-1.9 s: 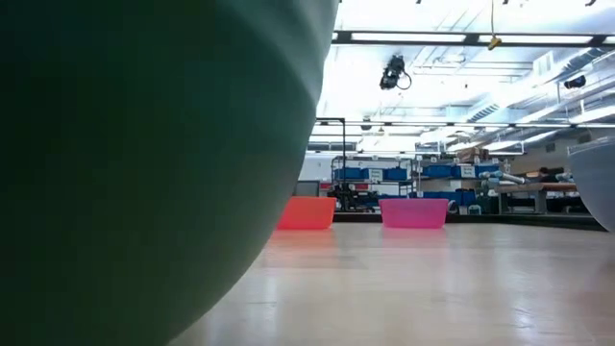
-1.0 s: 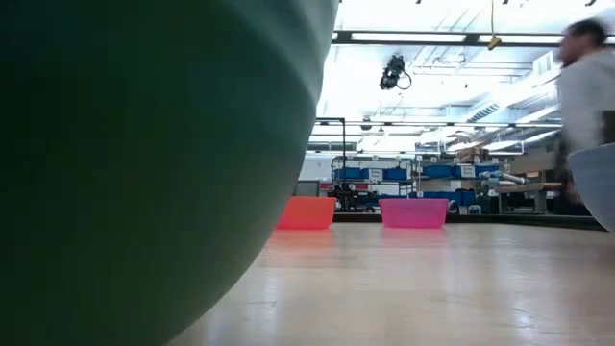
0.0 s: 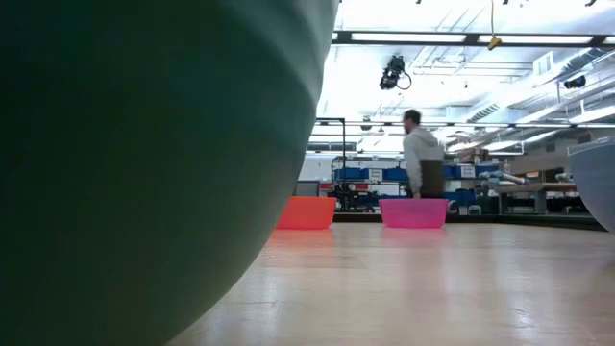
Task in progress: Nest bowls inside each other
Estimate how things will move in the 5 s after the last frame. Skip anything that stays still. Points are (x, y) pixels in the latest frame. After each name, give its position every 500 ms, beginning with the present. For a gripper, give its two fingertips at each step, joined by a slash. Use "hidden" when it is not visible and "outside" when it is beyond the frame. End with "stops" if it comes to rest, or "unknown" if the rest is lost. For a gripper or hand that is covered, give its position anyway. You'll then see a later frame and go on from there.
green bowl: (139, 154) (139, 154) (142, 128) (155, 32) (160, 73) (166, 113) (167, 134) (168, 142) stops
robot's left gripper: (89, 115)/(91, 67) (51, 167)/(49, 115) (48, 219)/(47, 196) (187, 85)/(187, 85) (176, 50)/(176, 50) (152, 108)/(152, 108) (149, 113)/(156, 117) (146, 94)/(157, 94) (206, 11)/outside (188, 4)/outside (187, 15)/outside
robot's right gripper: outside outside outside outside outside outside outside outside (518, 45)/(516, 64) outside outside

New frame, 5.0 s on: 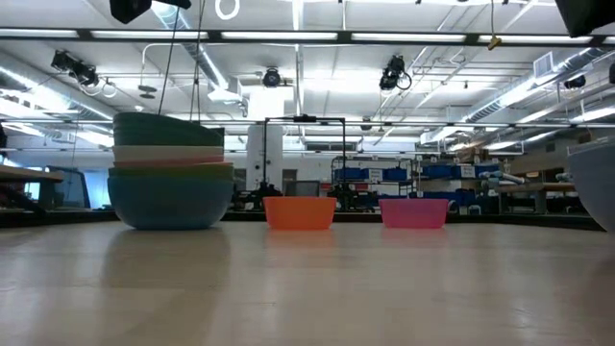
gray bowl: (600, 183) (579, 192) (380, 70) (261, 41) (210, 48) (193, 82) (182, 106) (169, 115) (166, 126) (166, 134) (166, 134)
robot's left gripper: (187, 15)/outside (186, 15)/outside (187, 16)/outside outside outside outside outside outside outside outside outside
robot's right gripper: outside outside (396, 54)/(396, 54) (249, 1)/(249, 1) (207, 16)/(207, 16) (191, 62)/(191, 62) (185, 79)/(189, 86) (184, 76)/(191, 88) (182, 62)/(189, 72) (251, 140)/(258, 141) (287, 171)/(293, 172)

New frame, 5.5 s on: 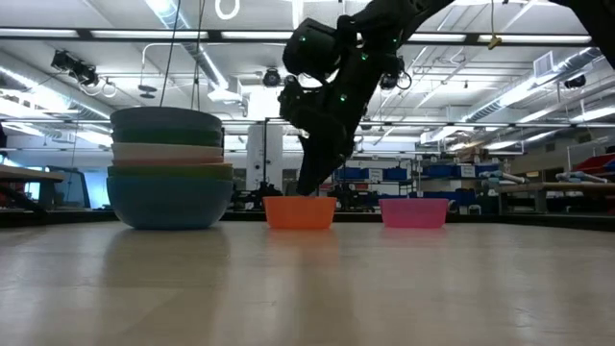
small orange bowl: (300, 212) (300, 212) (300, 212) (306, 198) (256, 128) (222, 85) (208, 89) (193, 92) hidden hidden hidden
robot's right gripper: (299, 191)/(304, 192) (293, 190)/(297, 190) (302, 210)/(305, 210) (302, 210)/(302, 210) (243, 117)/(243, 117) (207, 59)/(207, 59) (190, 22)/(190, 22) (179, 53)/(179, 53) (173, 69)/(174, 72) (217, 84)/(222, 92) (391, 162)/(392, 161)

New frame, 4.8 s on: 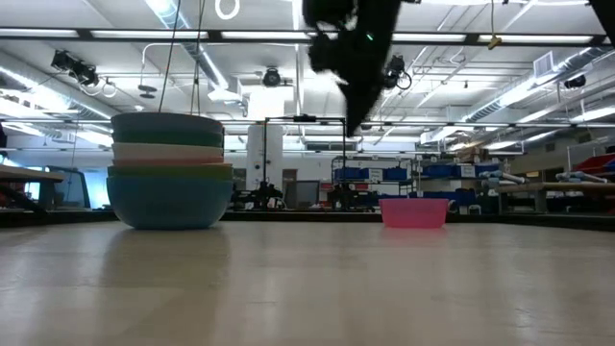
small pink bowl: (413, 212) (413, 212) (413, 212) (402, 198) (287, 50) (206, 47) (175, 101) hidden hidden hidden hidden
robot's right gripper: (338, 133)/(340, 133) (412, 192)/(414, 190) (402, 208)/(404, 206) (403, 220)/(403, 220) (270, 27)/(270, 27) (183, 0)/(183, 0) (168, 86)/(169, 87) (173, 78)/(179, 88) outside outside outside

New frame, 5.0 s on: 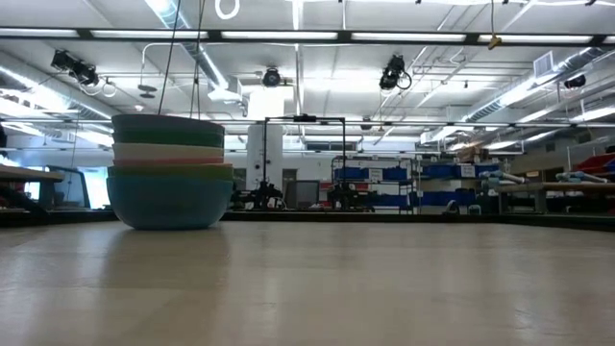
robot's left gripper: outside outside outside (130, 7)/outside (145, 53)/(129, 43) (151, 62)/(138, 54) stops
robot's right gripper: outside outside outside outside (530, 40)/(510, 50) (510, 56)/(495, 65) stops

